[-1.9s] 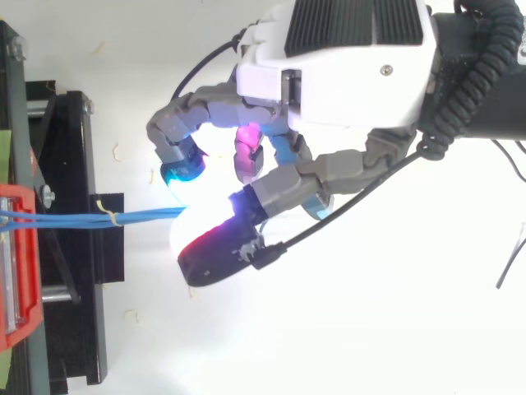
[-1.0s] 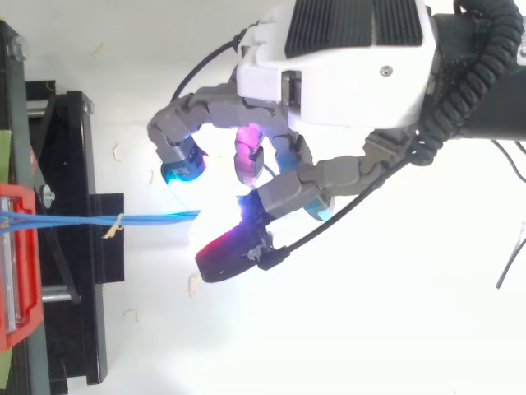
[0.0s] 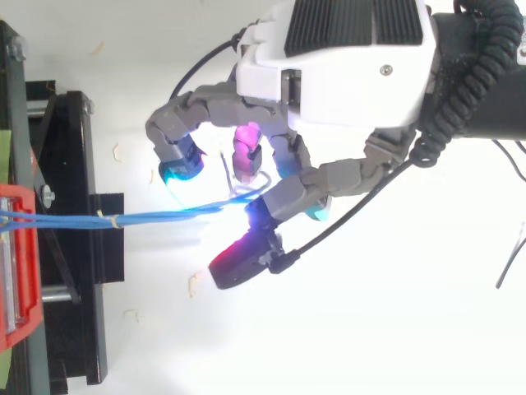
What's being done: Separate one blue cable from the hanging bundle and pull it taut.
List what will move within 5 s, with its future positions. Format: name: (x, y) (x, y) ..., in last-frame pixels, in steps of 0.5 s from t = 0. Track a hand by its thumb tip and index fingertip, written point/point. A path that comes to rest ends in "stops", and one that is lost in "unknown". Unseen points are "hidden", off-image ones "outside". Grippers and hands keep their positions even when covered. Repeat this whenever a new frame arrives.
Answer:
blue cable bundle: (138, 219) (137, 218) (137, 220) (137, 220) (136, 221) (136, 229) (135, 253) (135, 272) stops
robot hand: (207, 258)/(187, 205) (198, 252)/(187, 204) (204, 251)/(186, 204) (211, 249)/(185, 204) (181, 252)/(185, 207) (188, 257)/(183, 216) (181, 289)/(176, 248) (178, 317)/(172, 274) (191, 329)/(175, 279) (199, 336)/(176, 281) (200, 334)/(175, 280)

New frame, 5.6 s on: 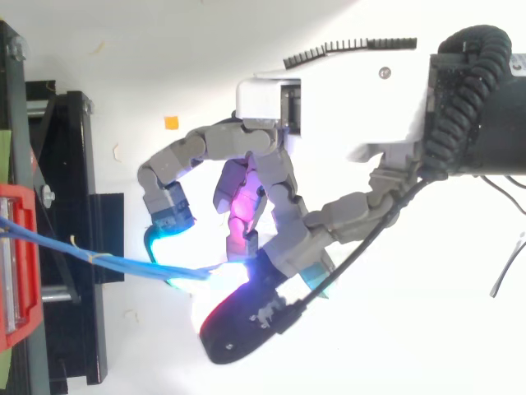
blue cable bundle: (135, 267) (132, 266) (135, 268) (135, 272) (135, 266) (135, 262) (144, 235) (146, 224) stops
robot hand: (201, 332)/(174, 278) (154, 259)/(175, 277) (159, 271)/(176, 278) (171, 299)/(176, 278) (188, 318)/(178, 275) (197, 318)/(181, 271) (175, 265)/(181, 266) (165, 252)/(182, 264) (169, 266)/(183, 264) (173, 268)/(184, 263) (165, 245)/(183, 263)

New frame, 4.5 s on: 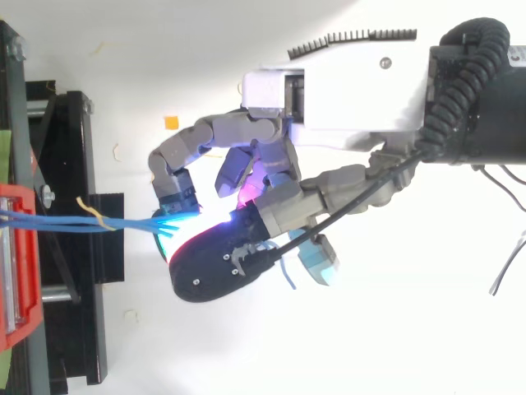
blue cable bundle: (145, 225) (144, 227) (141, 233) (141, 235) (141, 236) (141, 237) stops
robot hand: (173, 268)/(184, 263) (165, 245)/(183, 263) (211, 311)/(183, 263) (218, 318)/(183, 263) (225, 324)/(183, 263) (201, 302)/(183, 263) (197, 298)/(183, 263) (203, 302)/(182, 263) (177, 277)/(182, 263) (212, 314)/(182, 263) (178, 281)/(182, 263)

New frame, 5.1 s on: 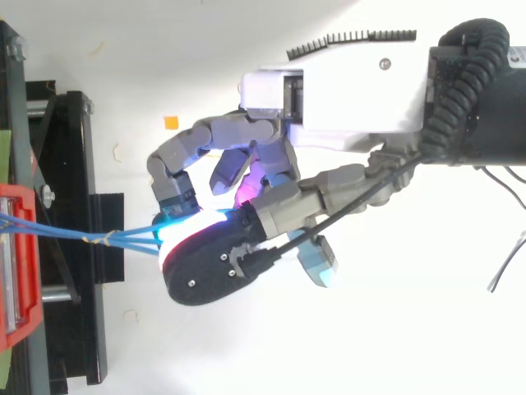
blue cable bundle: (140, 241) (140, 242) (139, 244) (137, 248) (136, 252) (134, 251) (132, 248) (131, 244) (130, 240) (130, 240) (128, 245)
robot hand: (168, 271)/(182, 263) (196, 299)/(181, 264) (201, 300)/(181, 266) (169, 273)/(181, 270) (185, 301)/(180, 273) (172, 290)/(178, 275) (169, 290)/(179, 275) (173, 297)/(182, 274) (177, 304)/(185, 273) (190, 311)/(183, 273) (193, 321)/(179, 279)

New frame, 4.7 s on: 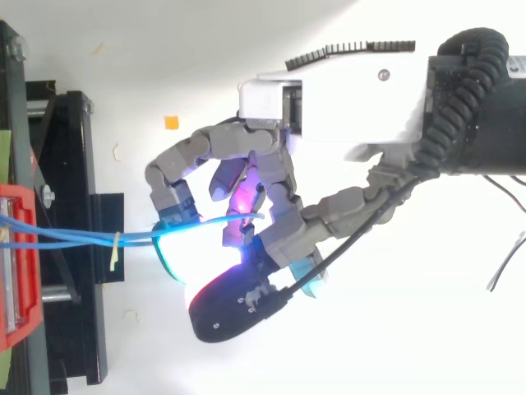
blue cable bundle: (130, 239) (127, 249) (121, 250) (116, 238) (110, 227) (112, 234) (117, 245) (121, 254) (121, 259) (122, 256) (123, 246)
robot hand: (192, 311)/(182, 272) (194, 328)/(177, 283) (167, 317)/(149, 269) (162, 286)/(144, 244) (181, 229)/(158, 175) (187, 240)/(161, 189) (188, 270)/(159, 227) (190, 300)/(162, 260) (192, 323)/(166, 281) (197, 320)/(173, 279) (207, 304)/(184, 262)

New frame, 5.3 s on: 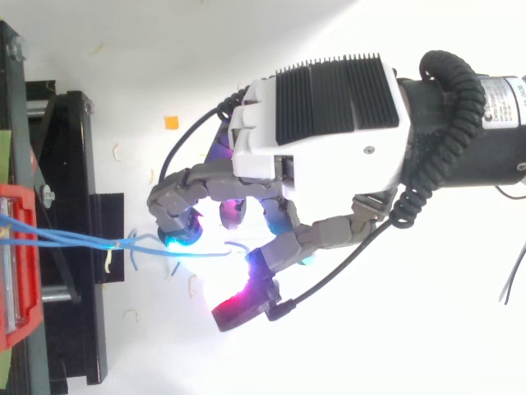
blue cable bundle: (123, 244) (124, 239) (124, 235) (125, 230) stops
robot hand: (210, 300)/(187, 258) (219, 287)/(197, 247) (227, 273)/(208, 236) (236, 260)/(219, 225) (228, 258)/(217, 227) (219, 256)/(216, 228) (219, 258)/(216, 228) (218, 262)/(216, 228) (220, 258)/(216, 228) (204, 253)/(216, 229) (215, 253)/(215, 230)

